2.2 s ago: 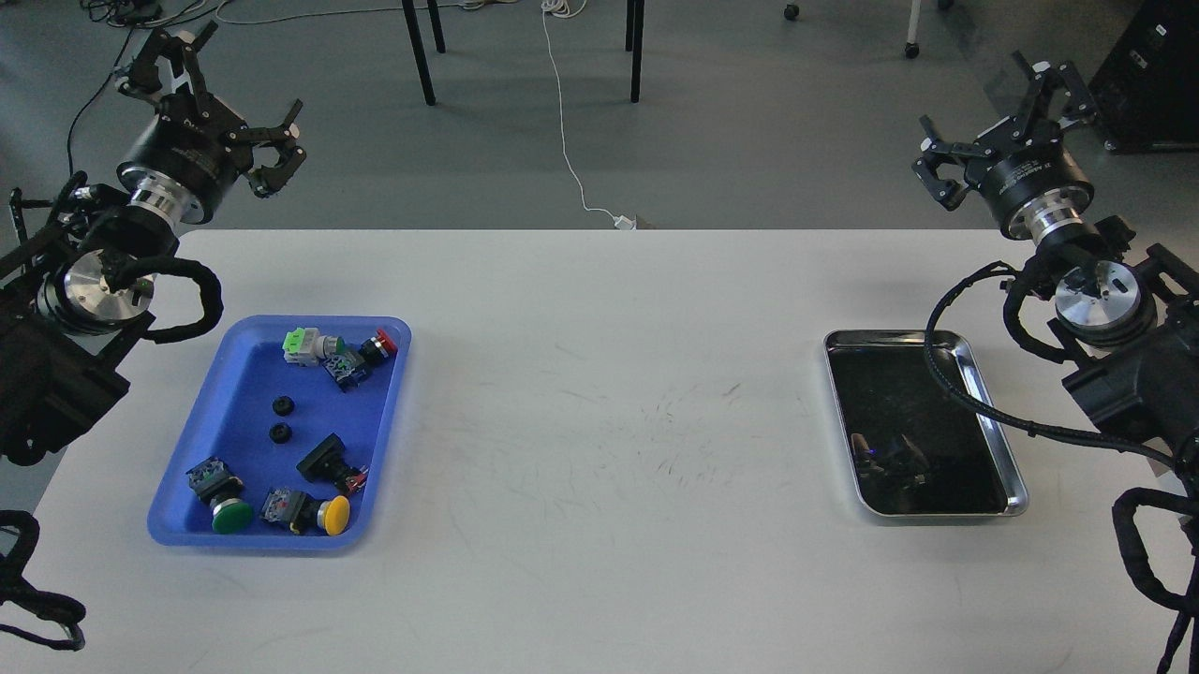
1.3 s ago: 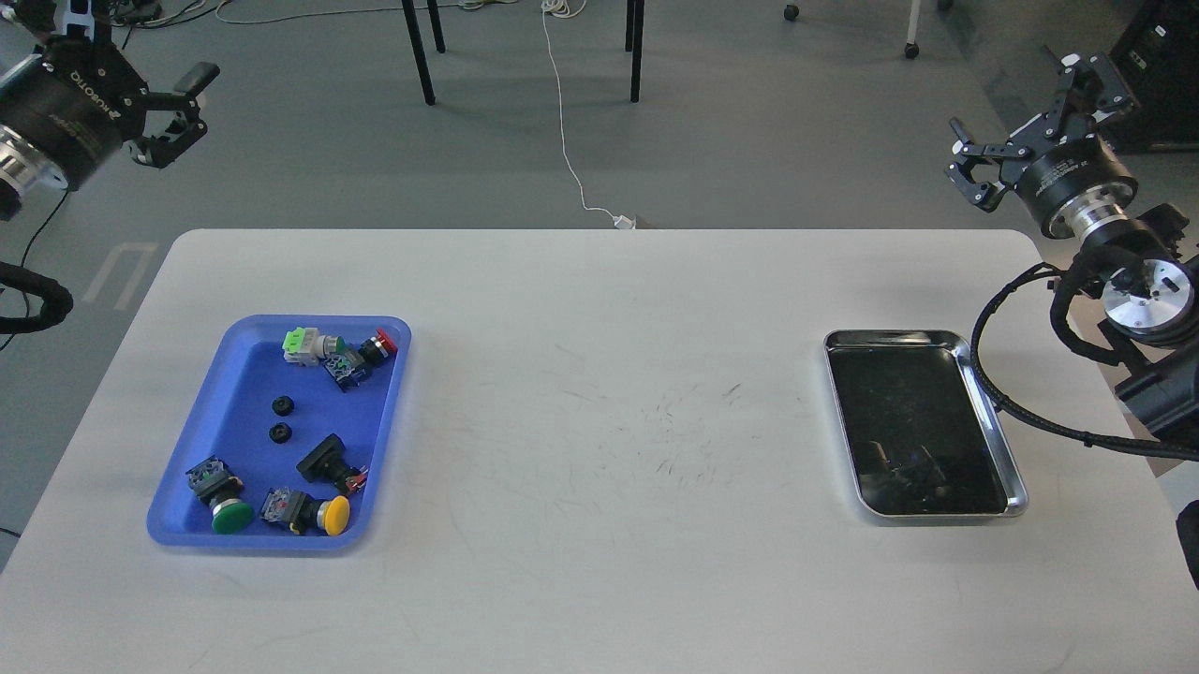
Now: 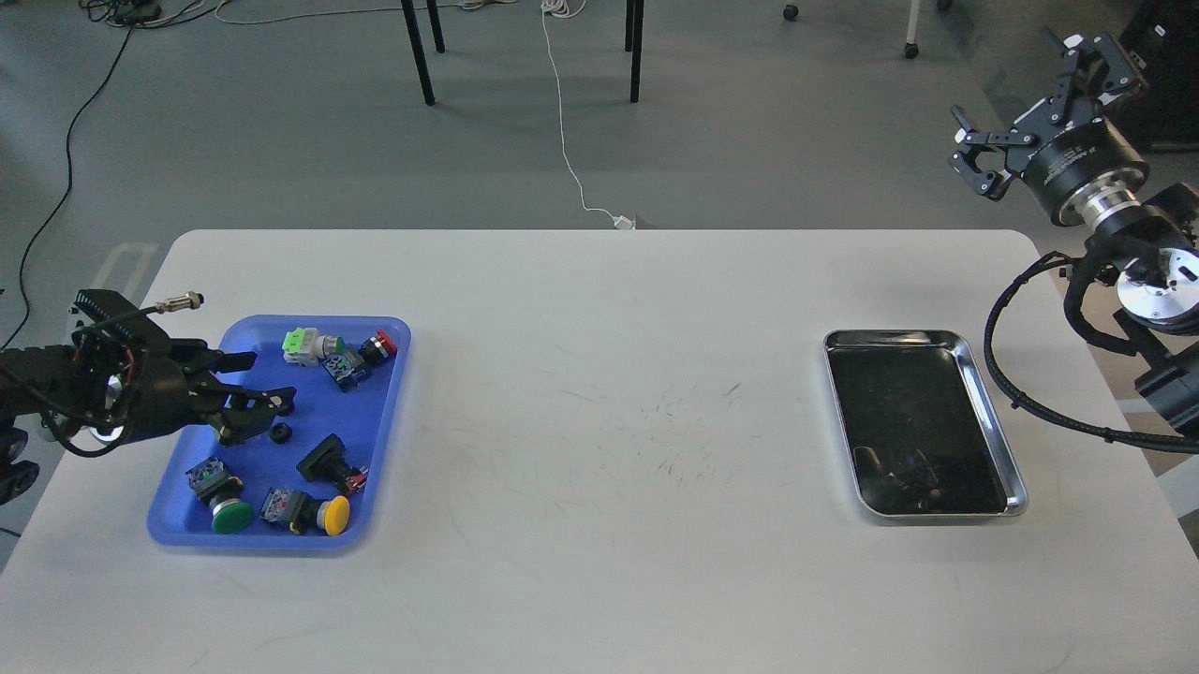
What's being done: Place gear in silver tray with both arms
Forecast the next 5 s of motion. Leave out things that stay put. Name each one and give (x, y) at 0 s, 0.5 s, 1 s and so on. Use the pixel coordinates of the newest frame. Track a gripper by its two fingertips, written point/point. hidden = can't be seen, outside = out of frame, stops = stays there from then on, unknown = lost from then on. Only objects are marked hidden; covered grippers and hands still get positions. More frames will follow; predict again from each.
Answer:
small black gear: (283, 404) (283, 404) (283, 404) (283, 404) hidden hidden hidden hidden (695, 459) stops
robot's left gripper: (293, 387)/(262, 363) (294, 404)/(263, 384) (304, 408)/(290, 398) (290, 404)/(284, 400) (370, 286)/(364, 280) (649, 358)/(645, 350) (732, 438)/(728, 428) (706, 456)/(698, 437) (709, 446)/(679, 394) (580, 135)/(554, 187) (287, 1)/(356, 80)
robot's right gripper: (1044, 34)/(961, 105) (1034, 36)/(952, 108) (1031, 40)/(951, 112) (1032, 37)/(952, 110) (1067, 20)/(982, 96) outside/(1057, 42) outside/(919, 32) outside/(851, 82) (865, 9)/(835, 103) (840, 64)/(844, 145) (645, 209)/(706, 218)

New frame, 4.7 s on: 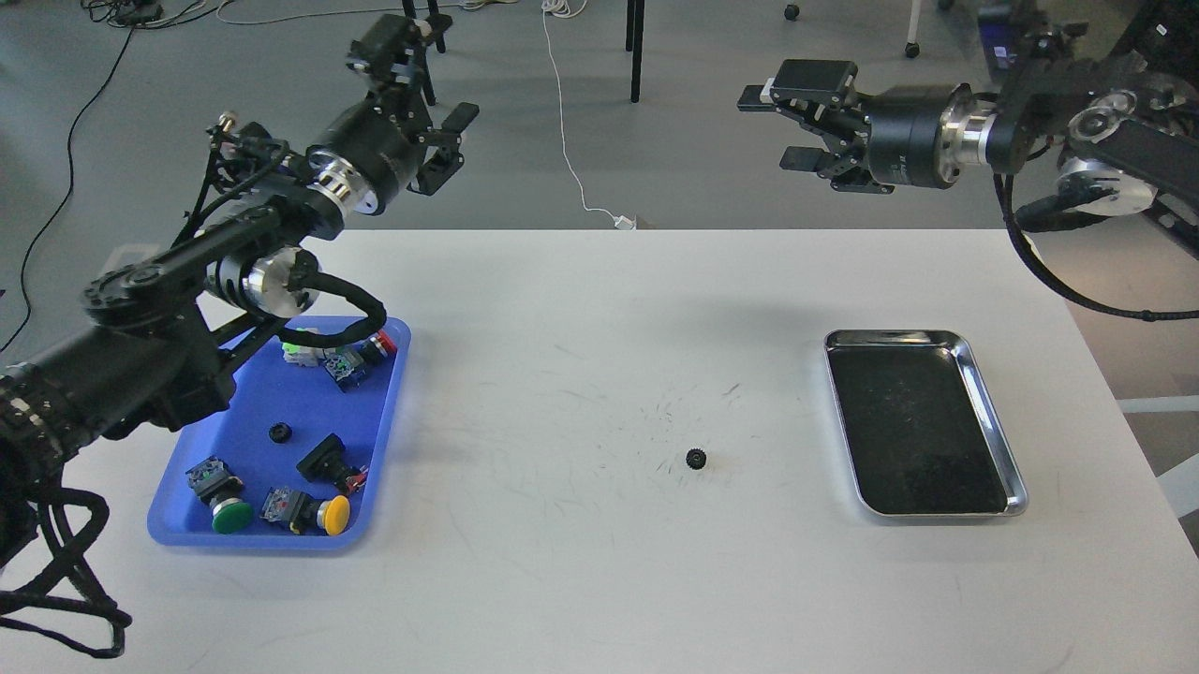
small black gear: (695, 459) (695, 459) (695, 459) (695, 459) (695, 459) hidden hidden (911, 451) stops
robot's left gripper: (439, 25)/(470, 106) outside/(315, 74) (212, 7)/(292, 83) (207, 3)/(289, 80) (203, 2)/(285, 80) outside/(274, 75) (201, 1)/(283, 79) outside/(288, 72) (345, 27)/(373, 111) (420, 244)/(374, 254) (338, 405)/(293, 369)
robot's right gripper: (747, 99)/(785, 155) (599, 337)/(657, 315) (669, 423)/(703, 388) (674, 479)/(704, 450) (694, 468)/(703, 459) (801, 379)/(811, 369) (931, 455)/(945, 442) (930, 456)/(974, 421) (891, 226)/(952, 231) (897, 71)/(913, 138) (923, 125)/(867, 194)

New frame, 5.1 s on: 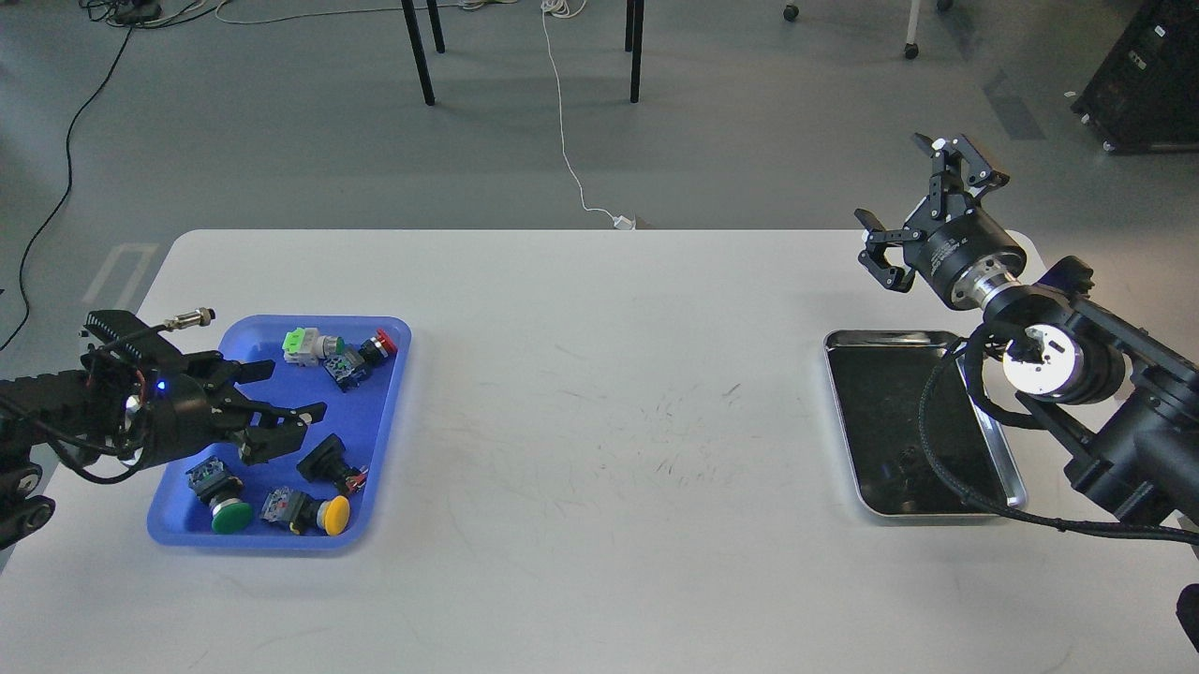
small black gear: hidden (279, 433) (282, 423) (298, 377) (505, 339) (629, 394) (662, 438) (671, 444) stops
robot's left gripper: (319, 406)/(276, 375) (301, 422)/(264, 399) (285, 434)/(272, 426) (309, 372)/(299, 366) (506, 337)/(497, 329) (639, 400)/(631, 391) (666, 445)/(655, 432) (684, 399)/(651, 374) (523, 141)/(510, 187) (309, 54)/(363, 131) (244, 44)/(317, 118)
robot's right gripper: (916, 141)/(863, 209) (912, 144)/(861, 212) (913, 142)/(862, 211) (923, 122)/(870, 192) (1092, 42)/(1024, 127) outside/(1000, 9) outside/(841, 17) outside/(816, 42) (785, 23)/(791, 101) (625, 167)/(682, 186) (620, 375)/(659, 345)

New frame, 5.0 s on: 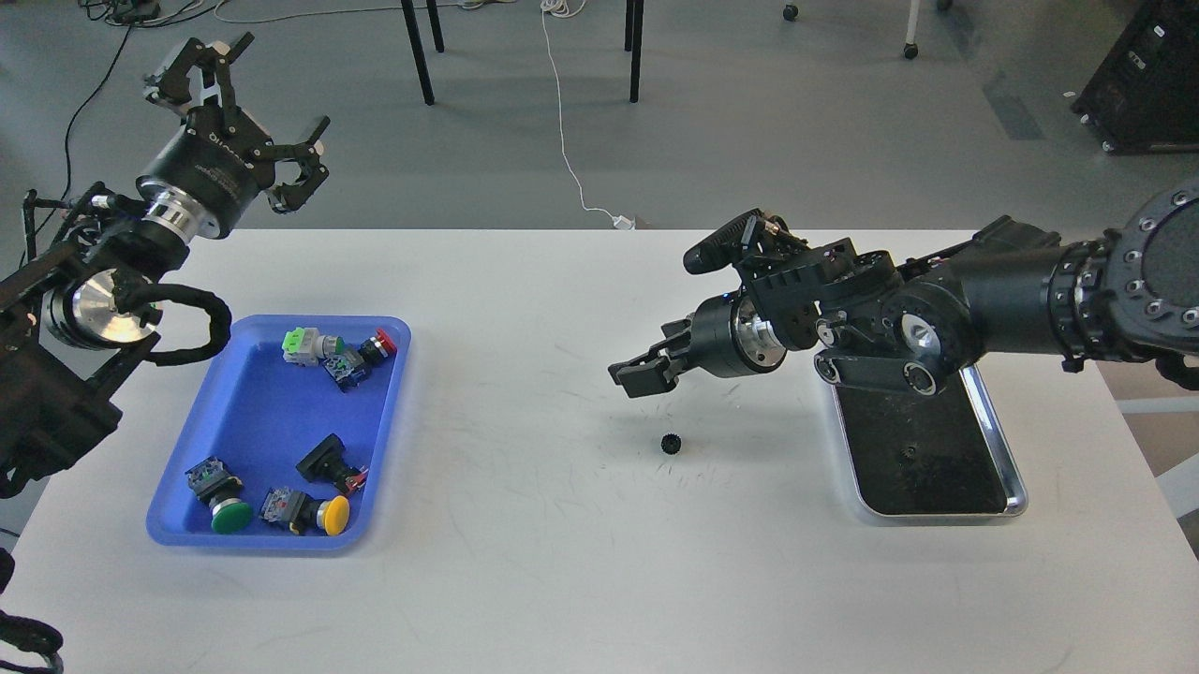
small black gear: (671, 444) hidden (671, 444) hidden hidden (671, 444) hidden hidden (896, 395) stops
robot's left gripper: (244, 45)/(317, 118) (231, 38)/(306, 113) (222, 34)/(298, 109) (219, 34)/(295, 109) (209, 38)/(285, 114) (204, 43)/(280, 118) (204, 43)/(280, 118) (205, 43)/(282, 118) (205, 40)/(282, 115) (217, 44)/(292, 119) (246, 63)/(322, 130)
robot's right gripper: (618, 371)/(658, 341) (644, 438)/(674, 405) (660, 466)/(682, 441) (654, 453)/(676, 429) (642, 459)/(663, 433) (656, 454)/(666, 441) (679, 387)/(689, 376) (878, 368)/(888, 356) (892, 398)/(923, 366) (826, 239)/(887, 224) outside/(896, 44)

